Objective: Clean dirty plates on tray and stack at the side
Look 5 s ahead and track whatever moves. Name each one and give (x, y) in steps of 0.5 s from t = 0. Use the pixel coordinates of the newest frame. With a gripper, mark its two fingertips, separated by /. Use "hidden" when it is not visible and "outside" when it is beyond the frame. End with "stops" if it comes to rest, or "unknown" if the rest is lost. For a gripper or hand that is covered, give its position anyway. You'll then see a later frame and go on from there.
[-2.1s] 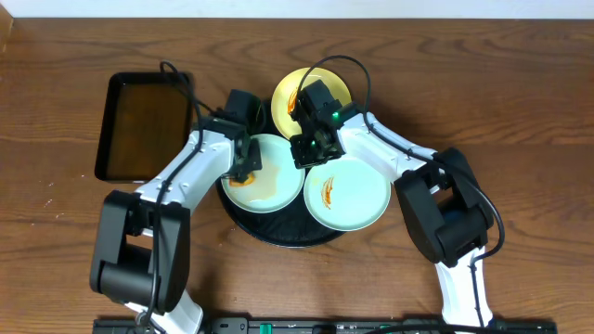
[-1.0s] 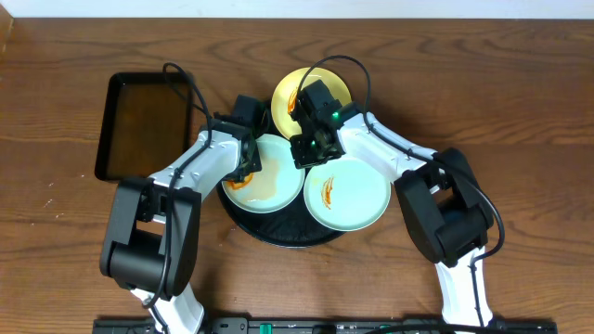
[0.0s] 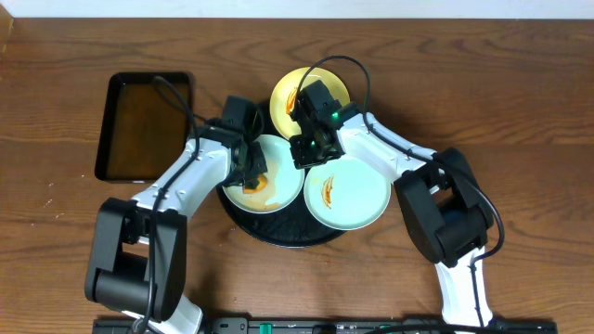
pale green plate with smeared sauce: (264, 173) (264, 173) (263, 173) (263, 173) (265, 171) (267, 151) hidden (267, 108) hidden hidden (394, 83)
orange sponge: (253, 177) (254, 187) (237, 182) (227, 162) (167, 148) (148, 143) stops
robot's left gripper: (248, 173)/(250, 173) (246, 184)/(248, 184) (224, 181)/(226, 181) (214, 155)/(216, 154) (158, 135)/(159, 134) (130, 131)/(132, 130) (137, 139)/(138, 138) stops
robot's right gripper: (299, 161)/(299, 161) (299, 161)/(299, 161) (298, 161)/(298, 161) (298, 161)/(298, 161) (299, 150)/(299, 150) (296, 124)/(296, 124) (296, 101)/(296, 101) (276, 92)/(276, 92) (289, 95)/(289, 95) (312, 105)/(312, 105) (418, 88)/(418, 88)

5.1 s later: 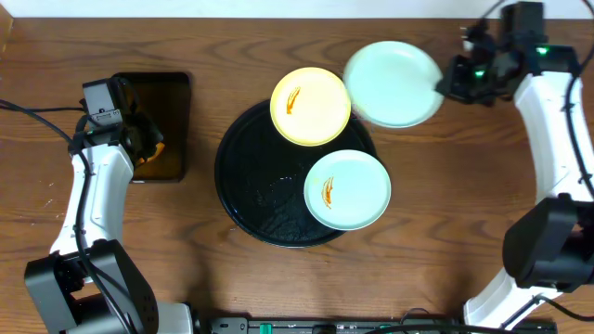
pale green plate with smeared sauce: (394, 83) (418, 112) (418, 115) stops
yellow plate: (311, 107) (311, 107) (311, 107) (311, 107) (311, 107) (311, 107) (305, 111) (286, 129) (264, 154) stops
orange sponge: (150, 144) (150, 144) (150, 144) (150, 144) (150, 144) (150, 144) (150, 144) (151, 144) (151, 145) (151, 145) (166, 144)
robot's left gripper: (138, 139)/(140, 138) (139, 140)/(140, 138) (139, 140)/(140, 139) (139, 140)/(140, 139) (139, 140)/(141, 139) (139, 140)/(141, 139) (139, 140)/(141, 139) (139, 140)/(141, 139) (140, 141)/(141, 140) (140, 141)/(141, 140) (155, 138)/(156, 137)
robot's right gripper: (440, 88)/(440, 88) (458, 114)/(461, 115) (425, 109)/(450, 119) (345, 114)/(381, 115) (338, 94)/(373, 94) (337, 104)/(361, 102) (330, 114)/(343, 112) (311, 131)/(321, 130) (295, 151)/(306, 148) (295, 146)/(307, 143) (299, 144)/(299, 144)

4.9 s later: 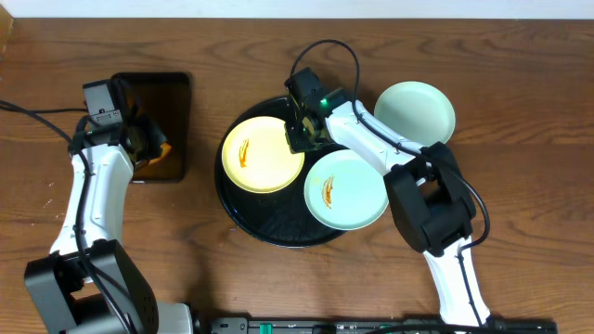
orange sponge: (156, 145) (208, 139) (246, 157) (264, 158) (264, 162) (255, 167) (237, 163) (235, 161) (234, 158) (231, 159) (240, 166)
robot's left gripper: (146, 140)/(148, 139) (204, 137)/(206, 136) (244, 155)/(245, 155) (261, 155)/(263, 155) (260, 161)/(262, 160) (244, 164)/(245, 164) (230, 159)/(232, 159) (257, 143)/(259, 142) (252, 146)/(253, 146) (224, 153)/(225, 153) (219, 140)/(220, 140)

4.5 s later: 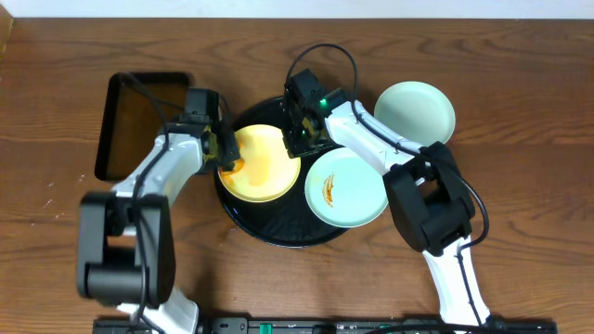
orange sponge: (231, 159) (240, 166) (249, 174) (250, 173) (238, 160) (247, 157) (239, 167) (223, 167) (236, 163) (245, 181) (224, 176)
robot's left gripper: (224, 153)/(225, 153) (219, 140)/(220, 140) (261, 166)/(263, 166) (226, 179)/(227, 179) (207, 157)/(208, 156) (250, 151)/(251, 150) (228, 166)/(229, 166) (200, 167)/(202, 166) (242, 150)/(244, 150) (242, 183)/(243, 182) (212, 179)/(214, 179)

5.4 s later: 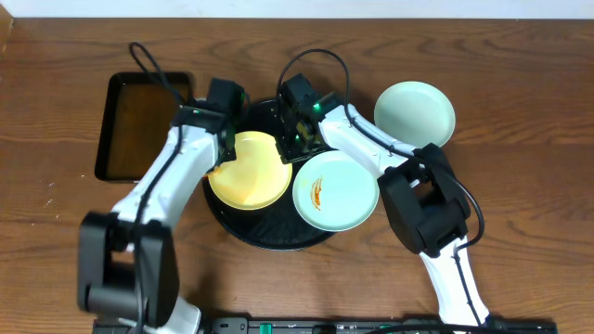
yellow plate: (251, 171) (252, 168) (270, 156) (273, 143) (274, 132) (268, 125) (270, 114) (273, 121) (283, 125) (301, 122) (301, 122)
orange sponge: (214, 157) (172, 145) (153, 147) stops
robot's left gripper: (198, 153)/(200, 152) (159, 139)/(161, 138) (142, 143)/(144, 142) stops
robot's right gripper: (287, 156)/(287, 156) (291, 157)/(291, 157) (306, 137)/(306, 137) (308, 129)/(308, 129) (295, 101)/(295, 101) (271, 100)/(271, 100) (265, 88)/(265, 88) (267, 90)/(267, 90) (305, 98)/(305, 98) (412, 73)/(412, 73) (382, 88)/(395, 88)

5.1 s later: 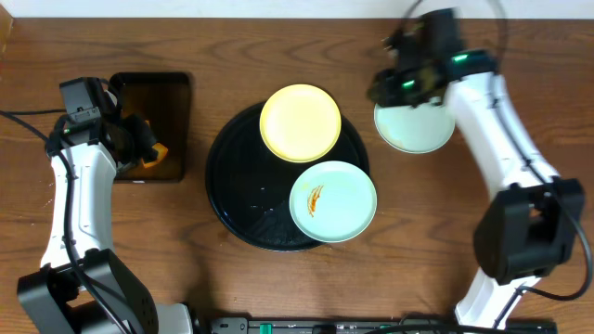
yellow plate: (301, 122) (301, 122) (301, 122) (293, 138) (288, 140) (327, 109) (413, 91) (421, 102) (414, 115) stops
robot's right gripper: (362, 97)/(380, 96) (330, 124)/(351, 122) (329, 135)/(347, 134) (330, 136)/(334, 136) (325, 137)/(325, 137) (363, 92)/(363, 92) (450, 108)/(450, 108) (449, 110)/(457, 115) (407, 124)/(422, 129) (371, 167)/(382, 167) (384, 184)/(401, 183)

